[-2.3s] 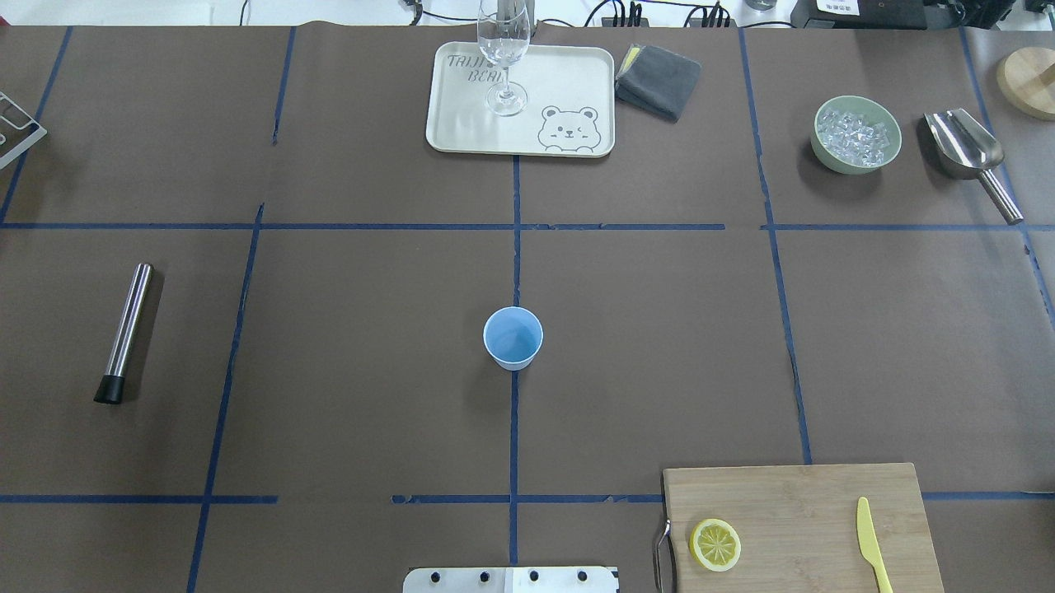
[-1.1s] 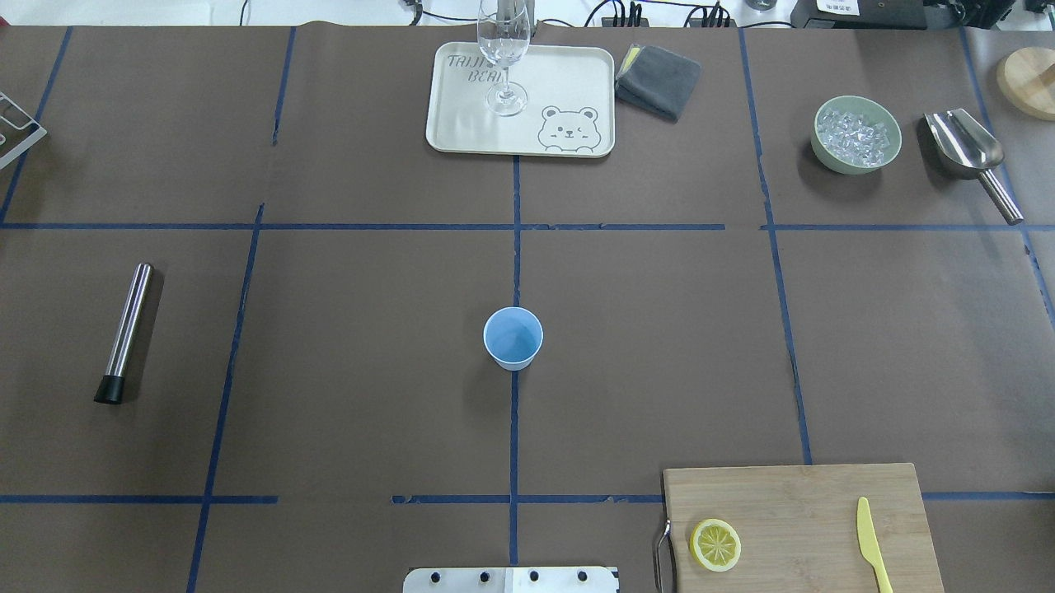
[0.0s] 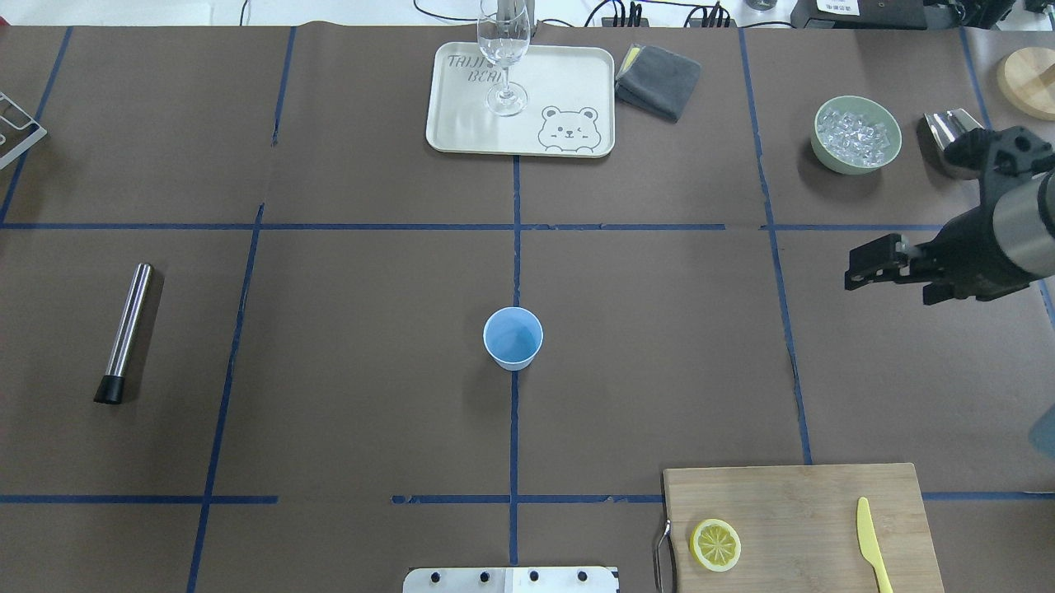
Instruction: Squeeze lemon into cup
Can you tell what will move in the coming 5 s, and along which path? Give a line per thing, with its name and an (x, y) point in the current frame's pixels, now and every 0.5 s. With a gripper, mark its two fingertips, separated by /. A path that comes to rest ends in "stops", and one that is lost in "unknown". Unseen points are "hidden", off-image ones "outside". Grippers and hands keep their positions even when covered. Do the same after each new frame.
robot's right gripper: (848, 285)/(921, 298) (767, 399)/(842, 412) (709, 476)/(782, 485) (681, 503)/(751, 510) (679, 527)/(749, 533) (680, 537)/(749, 544) (681, 547)/(751, 553) (684, 547)/(753, 553) (688, 546)/(743, 551) (693, 544)/(737, 548) (700, 540)/(737, 543)

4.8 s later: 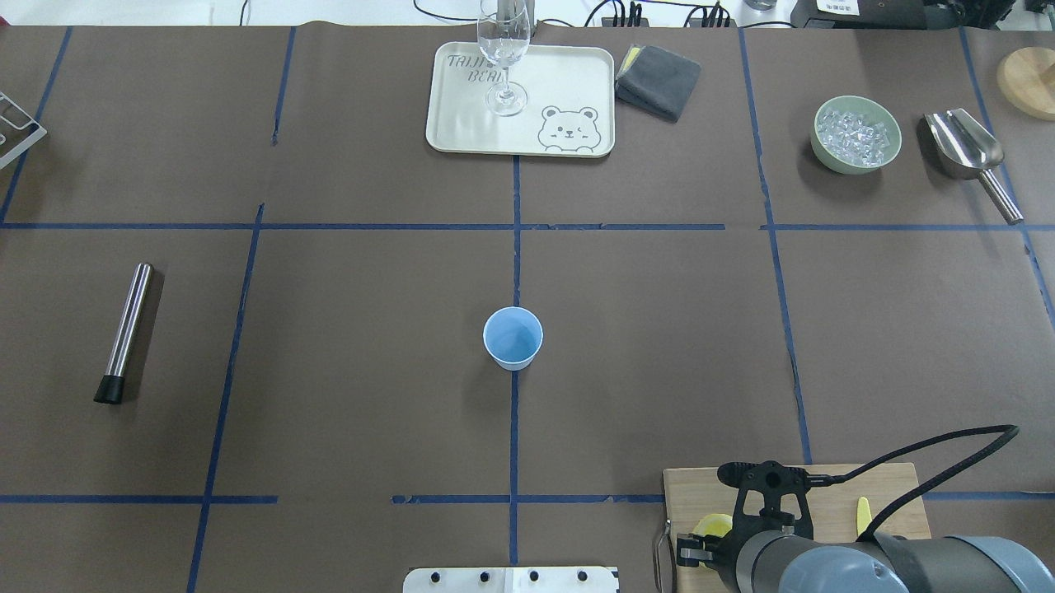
lemon slice: (715, 537) (715, 510) (715, 482) hidden hidden hidden hidden hidden hidden (514, 343) (514, 343)
robot's right gripper: (694, 543)/(737, 547) (707, 534)/(741, 538) (698, 503)/(733, 509) (660, 438)/(694, 448) (580, 352)/(613, 362) (514, 311)/(546, 321) (483, 310)/(515, 321) (492, 326)/(525, 336) (493, 330)/(534, 343) (482, 325)/(545, 345) (533, 305)/(605, 323)

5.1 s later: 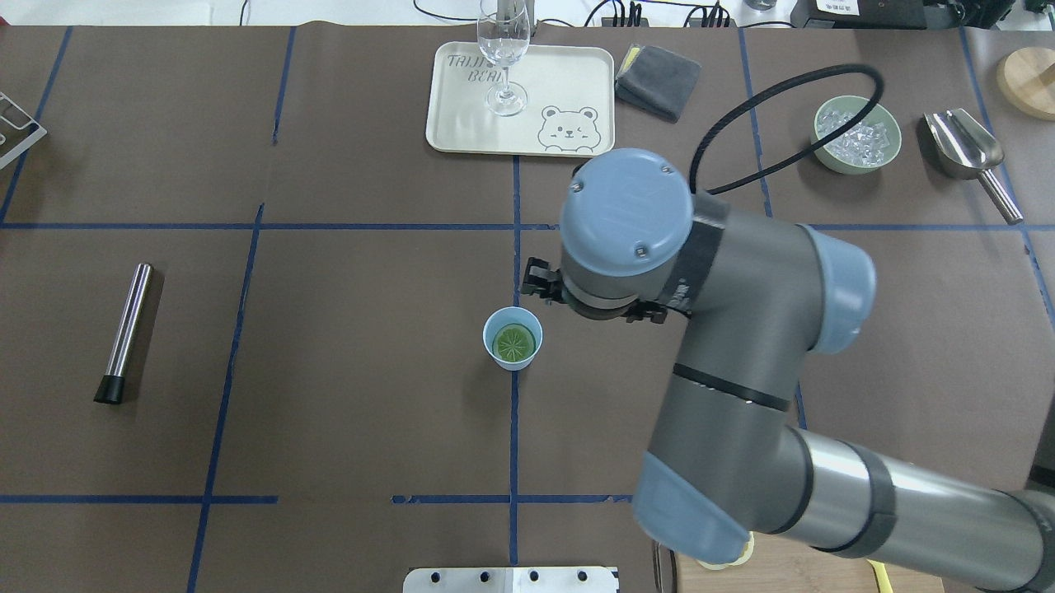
steel muddler with black tip: (125, 334) (125, 334) (125, 334) (125, 334) (125, 334) (125, 334) (122, 333) (116, 328) (114, 282) (136, 169) (219, 127)
robot's left gripper: outside outside/(25, 207) (52, 264)/(113, 267) (101, 301)/(156, 307) (108, 307)/(163, 313) (100, 308)/(155, 315) (105, 309)/(150, 314) (125, 307)/(142, 309) (111, 265)/(130, 266) (122, 135)/(144, 138) (218, 102)/(239, 108)
robot's right gripper: (557, 298)/(629, 313) (695, 231)/(772, 230) (832, 187)/(909, 175) (890, 178)/(964, 167) (892, 182)/(964, 172) (891, 182)/(963, 172) (890, 181)/(962, 171) (891, 178)/(963, 168) (895, 174)/(967, 164) (896, 174)/(969, 165) (898, 181)/(971, 173)

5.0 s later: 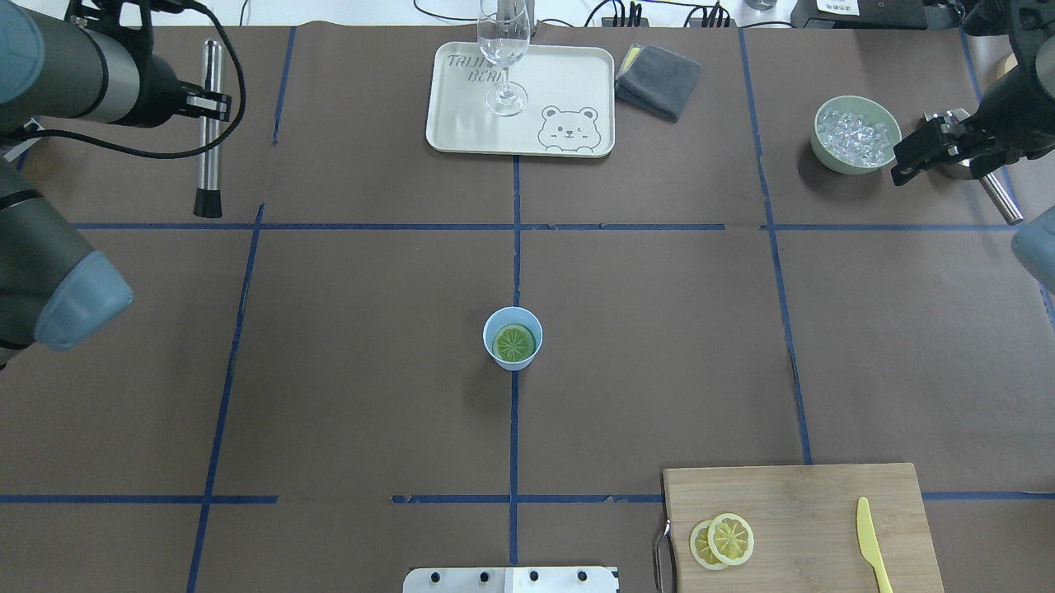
steel muddler with black tip: (209, 129) (324, 126) (423, 148) (469, 164) (486, 219) (497, 260) (505, 278) (511, 291) (511, 301) (511, 302) (512, 289)
robot's left gripper: (206, 104)/(228, 109) (315, 97)/(335, 101) (431, 126)/(452, 129) (453, 132)/(476, 134) (471, 207)/(494, 213) (486, 238)/(508, 247) (499, 250)/(520, 259) (502, 270)/(522, 280) (502, 285)/(522, 295) (502, 288)/(521, 298) (505, 268)/(526, 278)
robot's right gripper: (897, 180)/(971, 172) (918, 192)/(992, 187) (940, 196)/(1015, 193) (945, 194)/(1021, 191) (949, 198)/(1026, 195) (951, 201)/(1027, 198) (950, 202)/(1026, 199) (950, 202)/(1026, 200) (950, 202)/(1026, 200) (951, 202)/(1027, 199) (960, 201)/(1036, 199)

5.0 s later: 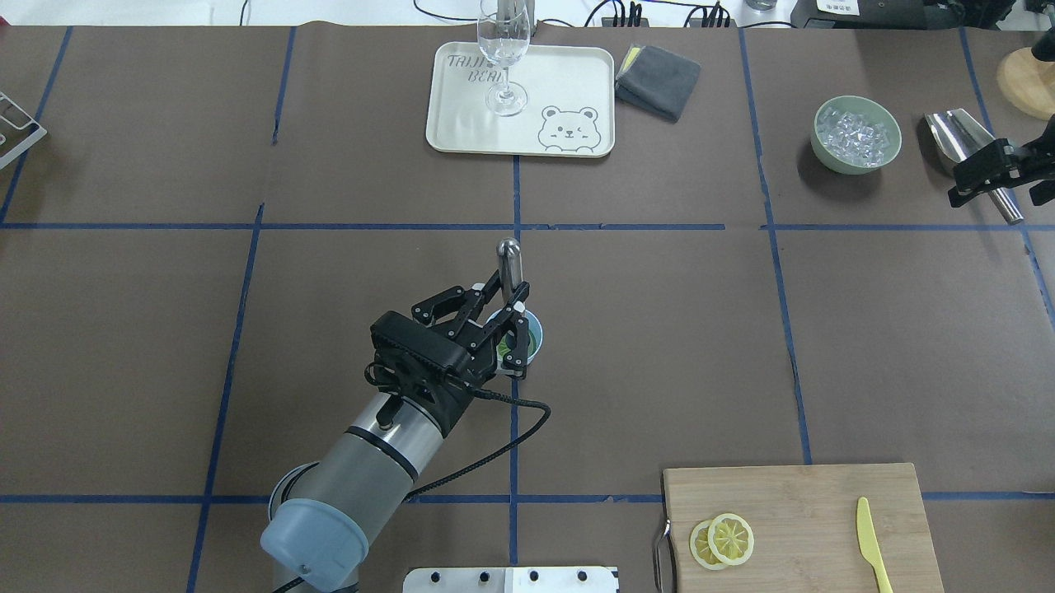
steel muddler with black tip: (513, 295) (508, 232) (464, 191) (396, 157) (304, 178) (211, 222) (187, 273) (168, 308) (163, 315) stops
robot's left gripper: (505, 272)/(526, 282) (500, 213)/(523, 224) (458, 166)/(479, 179) (396, 125)/(414, 139) (305, 150)/(322, 163) (219, 194)/(238, 205) (189, 259)/(209, 267) (167, 284)/(189, 286) (157, 294)/(177, 295) stops
robot's right gripper: (957, 201)/(1033, 199) (1031, 198)/outside outside outside outside outside outside outside stops

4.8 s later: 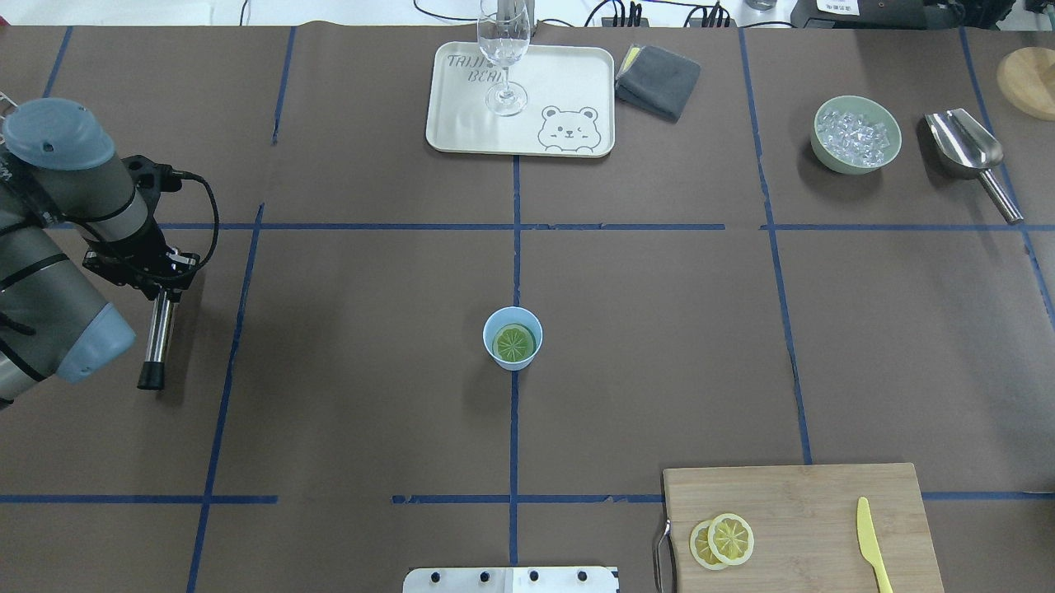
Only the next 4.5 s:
robot's left gripper: (157, 297)/(178, 298) (140, 287)/(191, 291) (89, 204)/(157, 212) outside outside outside stops

